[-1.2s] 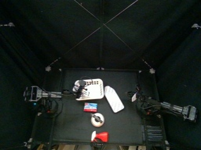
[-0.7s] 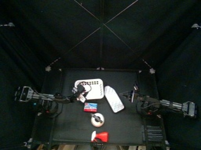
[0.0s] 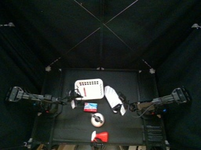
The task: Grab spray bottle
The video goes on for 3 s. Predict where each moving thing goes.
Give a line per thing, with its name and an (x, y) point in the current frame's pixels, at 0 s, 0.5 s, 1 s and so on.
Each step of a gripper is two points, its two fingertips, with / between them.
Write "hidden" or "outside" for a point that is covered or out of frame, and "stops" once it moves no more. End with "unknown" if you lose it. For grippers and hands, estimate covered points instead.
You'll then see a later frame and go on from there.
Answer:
left gripper: (83, 97)/(78, 89) (83, 102)/(79, 94) (83, 104)/(80, 96) stops
right gripper: (112, 110)/(111, 108) (104, 128)/(102, 123) (97, 139)/(96, 131) (95, 141)/(95, 133) (95, 142)/(95, 133) stops

